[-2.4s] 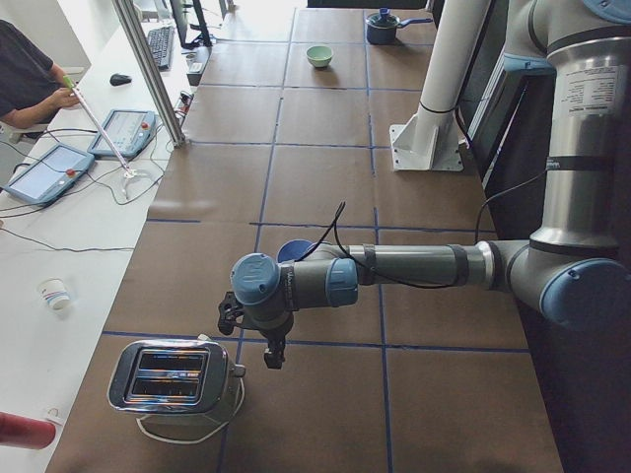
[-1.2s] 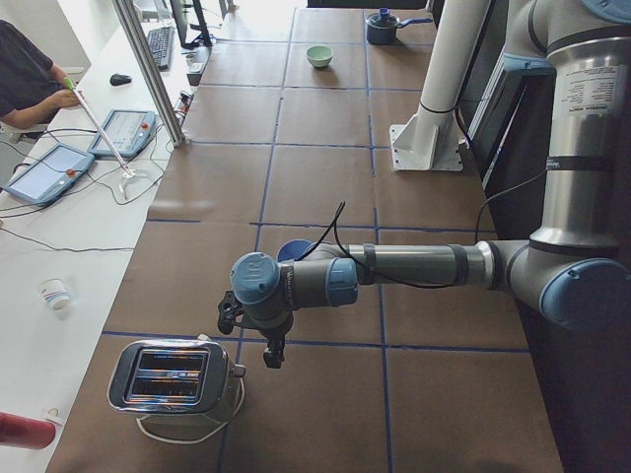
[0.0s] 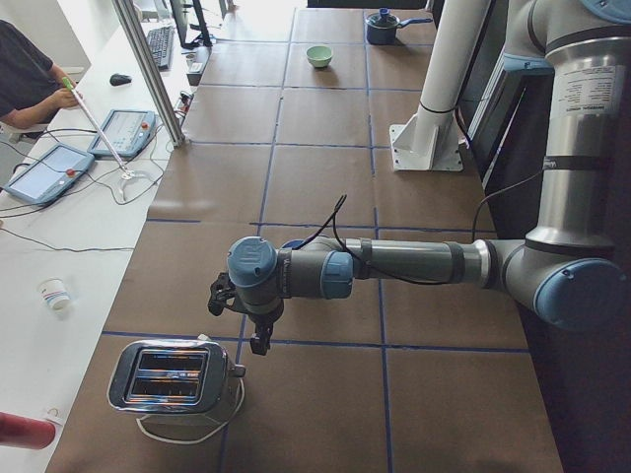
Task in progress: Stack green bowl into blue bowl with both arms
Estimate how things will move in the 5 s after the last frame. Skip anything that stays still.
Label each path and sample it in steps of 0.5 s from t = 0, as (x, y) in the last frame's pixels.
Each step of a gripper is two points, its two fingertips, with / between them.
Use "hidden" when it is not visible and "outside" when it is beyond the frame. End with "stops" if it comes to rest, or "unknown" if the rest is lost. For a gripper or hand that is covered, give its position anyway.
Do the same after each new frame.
blue bowl: (298, 259) (298, 259) (298, 259) (298, 259) (298, 259) (298, 259) hidden hidden (288, 140) (292, 139) (299, 138)
robot's left gripper: (267, 346)/(277, 310) (256, 321)/(271, 289) (264, 298)/(275, 268) (282, 287)/(286, 258) (295, 284)/(297, 258) (298, 285)/(299, 266) (300, 268)/(300, 267) (289, 221)/(289, 220) (289, 166)/(289, 165) (305, 148)/(305, 147) (308, 148)/(308, 146)

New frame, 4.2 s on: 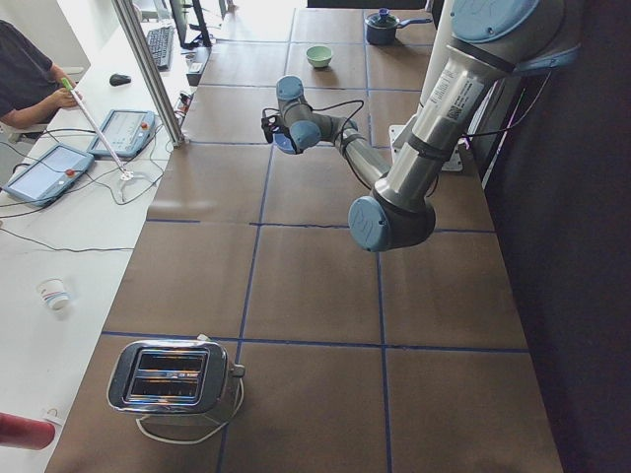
blue bowl: (288, 140) (295, 139) (302, 137) (304, 137) (304, 137) (304, 137) (304, 137) (304, 137) hidden hidden hidden
green bowl: (319, 56) (319, 56) (319, 56) (319, 56) (319, 56) (319, 56) (319, 56) (319, 56) (316, 54) (308, 49) (301, 67)
robot's left gripper: (296, 155)/(296, 154) (307, 147)/(306, 146) (309, 149)/(308, 145) (304, 145)/(300, 128) (304, 146)/(302, 127) (302, 154)/(302, 134) (299, 159)/(300, 139) (295, 175)/(297, 154) (291, 182)/(294, 160) (287, 221)/(298, 199) (281, 244)/(292, 221)
robot's right gripper: (312, 2)/outside (313, 2)/outside (313, 2)/outside (313, 3)/outside (316, 16)/(318, 12) (317, 38)/(320, 34) (320, 52)/(322, 46) (317, 55)/(320, 51) (317, 52)/(317, 52) (311, 48)/(311, 48) (292, 61)/(293, 60)

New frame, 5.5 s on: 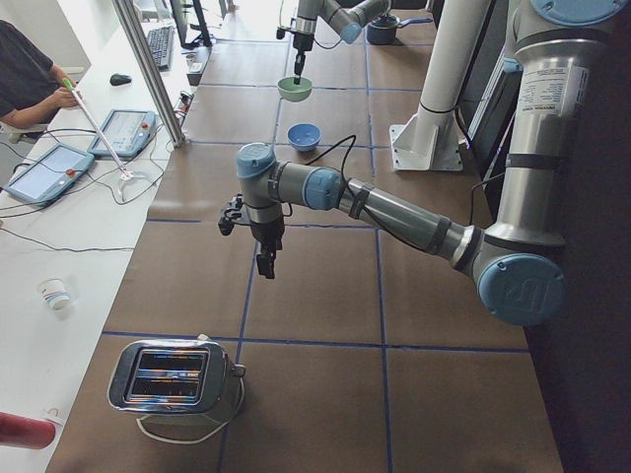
green bowl: (295, 89) (303, 105) (304, 117) (304, 128) (304, 133) stops
robot's left gripper: (271, 278)/(278, 252) (263, 311)/(271, 281) (262, 324)/(271, 293) (261, 327)/(271, 296) (261, 327)/(271, 296) (263, 333)/(273, 300) (267, 347)/(276, 311) (266, 350)/(275, 314) (269, 354)/(278, 318) (271, 356)/(280, 319) (275, 363)/(283, 327)
robot's right gripper: (296, 85)/(296, 85) (306, 102)/(306, 102) (301, 114)/(301, 114) (301, 115)/(301, 115) (297, 112)/(301, 108) (291, 83)/(295, 76) (292, 50)/(292, 42) (308, 23)/(306, 16) (312, 10)/(311, 3) (317, 8)/(317, 2) (319, 8)/(320, 2)

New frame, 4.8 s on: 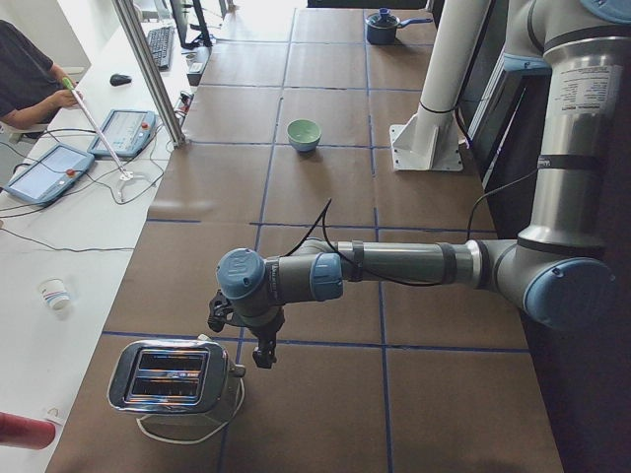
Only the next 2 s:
robot's left gripper: (273, 360)/(281, 323) (276, 365)/(283, 328) (276, 365)/(283, 328) (280, 369)/(287, 332) (283, 373)/(291, 336)

